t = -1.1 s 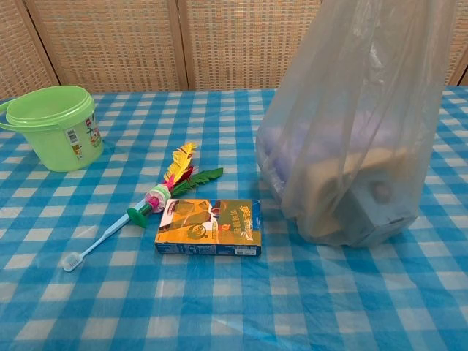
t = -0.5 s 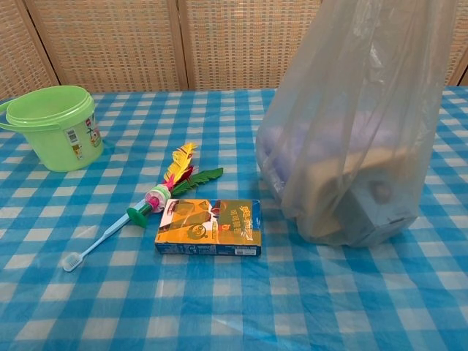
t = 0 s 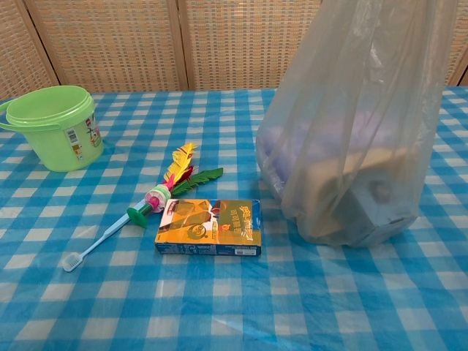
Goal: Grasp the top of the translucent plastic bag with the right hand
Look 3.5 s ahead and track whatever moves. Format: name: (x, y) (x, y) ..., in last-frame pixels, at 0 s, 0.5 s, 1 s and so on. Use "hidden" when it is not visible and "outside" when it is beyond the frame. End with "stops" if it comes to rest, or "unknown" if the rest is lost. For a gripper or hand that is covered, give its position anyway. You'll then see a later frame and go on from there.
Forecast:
translucent plastic bag with items: (357, 129) (357, 129) (354, 128) (339, 133) (324, 133) (319, 127) (312, 114) (155, 67)

